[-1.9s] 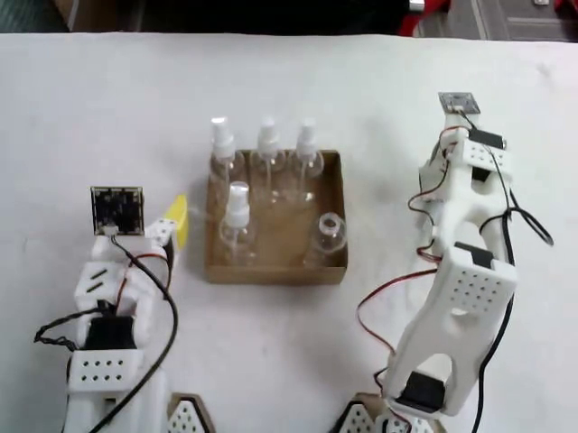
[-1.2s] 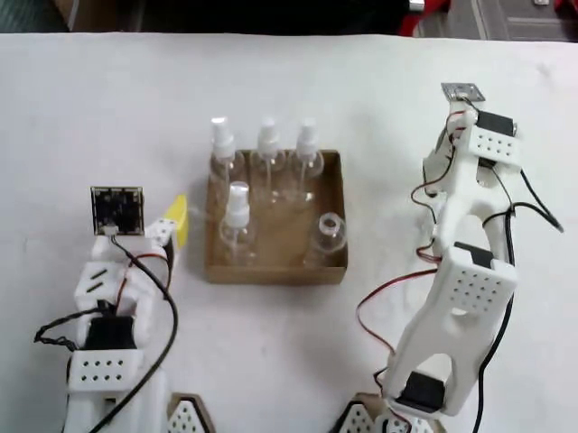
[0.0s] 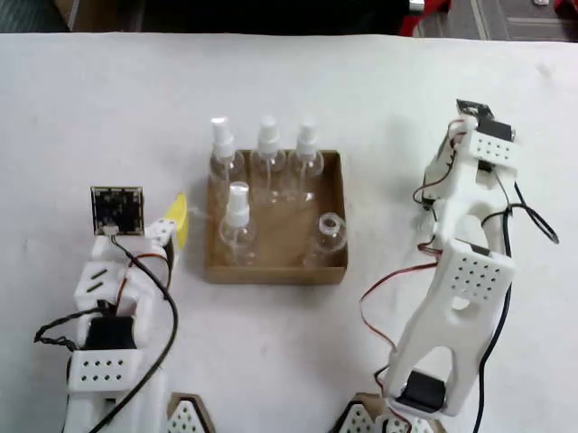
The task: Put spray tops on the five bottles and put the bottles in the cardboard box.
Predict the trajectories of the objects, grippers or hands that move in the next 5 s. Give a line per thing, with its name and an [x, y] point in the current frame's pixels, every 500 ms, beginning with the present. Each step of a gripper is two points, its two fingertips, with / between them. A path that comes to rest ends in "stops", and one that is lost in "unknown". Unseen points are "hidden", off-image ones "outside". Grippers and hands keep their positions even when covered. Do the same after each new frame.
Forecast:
white spray top with tube: hidden [480, 144] [480, 147] [482, 157] [484, 174] [477, 177] [466, 178] [466, 213] [452, 219] [418, 180] [394, 173]
right gripper: [440, 196]/[456, 200] [469, 147]/[490, 152] [480, 120]/[505, 124] [477, 119]/[506, 121] [473, 138]/[504, 137] [464, 144]/[495, 144] [453, 148]/[483, 147] [454, 183]/[484, 182] [442, 191]/[471, 189] [411, 161]/[439, 154] [385, 153]/[411, 146]

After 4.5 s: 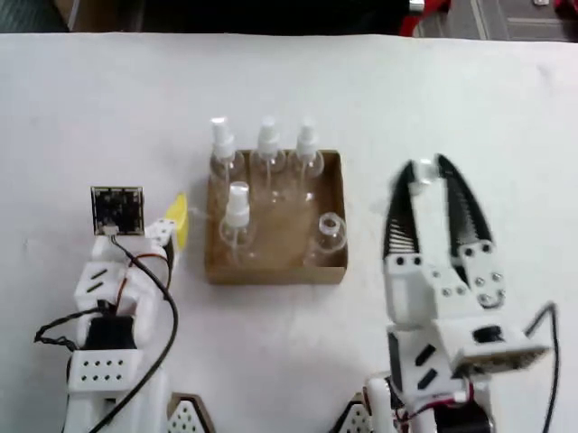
white spray top with tube: [418, 180] [394, 173] [370, 167] [364, 167] [362, 164] [360, 168] [358, 172] [348, 182] [340, 193] [338, 200] [338, 202]
right gripper: [411, 161]/[439, 154] [385, 153]/[411, 146] [360, 145]/[384, 137] [353, 144]/[377, 136] [351, 142]/[375, 134] [349, 146]/[373, 137] [348, 150]/[371, 142] [338, 163]/[359, 155] [329, 176]/[348, 168] [325, 183]/[344, 175] [325, 185]/[344, 177]

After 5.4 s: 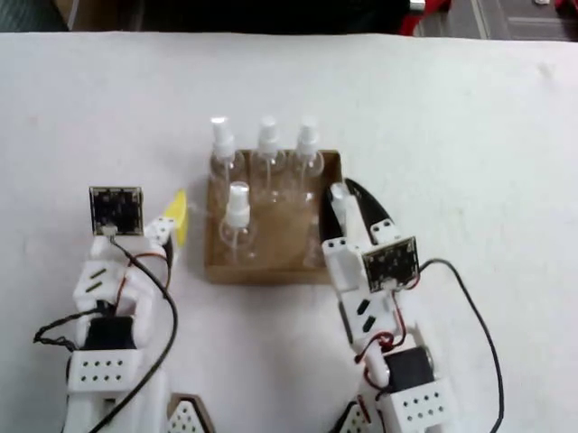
white spray top with tube: [339, 203] [339, 207] [340, 211] [345, 216] [347, 224] [341, 223] [335, 221] [331, 220] stops
left gripper: [125, 193]/[182, 189] [125, 193]/[182, 189] [125, 193]/[182, 189] [125, 193]/[182, 189] [125, 193]/[182, 189] [125, 193]/[182, 189] [125, 193]/[182, 189] [125, 193]/[181, 189] [124, 193]/[181, 189] [124, 193]/[181, 189] [90, 202]/[132, 200]
right gripper: [326, 187]/[346, 179] [326, 191]/[346, 183] [327, 195]/[349, 186] [329, 202]/[364, 188] [330, 212]/[378, 193] [324, 216]/[377, 196] [319, 220]/[376, 198] [323, 222]/[386, 200] [362, 218]/[439, 201] [400, 214]/[492, 202] [428, 247]/[511, 239]

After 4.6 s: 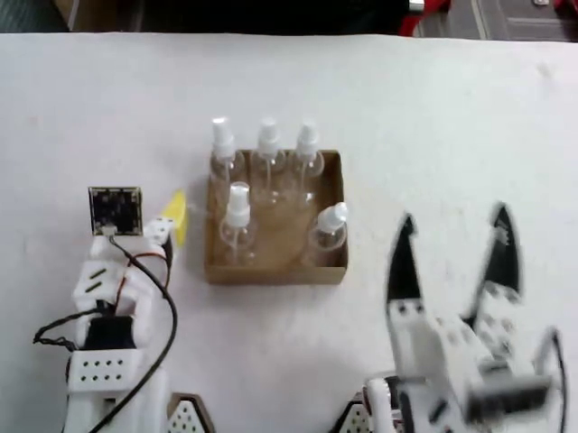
left gripper: [124, 193]/[181, 189] [81, 205]/[119, 203] [38, 217]/[58, 217] [22, 251]/[31, 252] [39, 290]/[48, 291] [94, 254]/[101, 256] [129, 245]/[137, 247] [148, 255]/[155, 257] [150, 286]/[157, 287] stops
right gripper: [408, 213]/[502, 202] [433, 256]/[514, 249] [458, 299]/[525, 295] [472, 325]/[503, 323] [471, 335]/[484, 333] [454, 284]/[466, 284] [420, 257]/[430, 257] [395, 260]/[404, 261] [394, 292]/[403, 292] [391, 297]/[400, 297] [381, 298]/[390, 296]

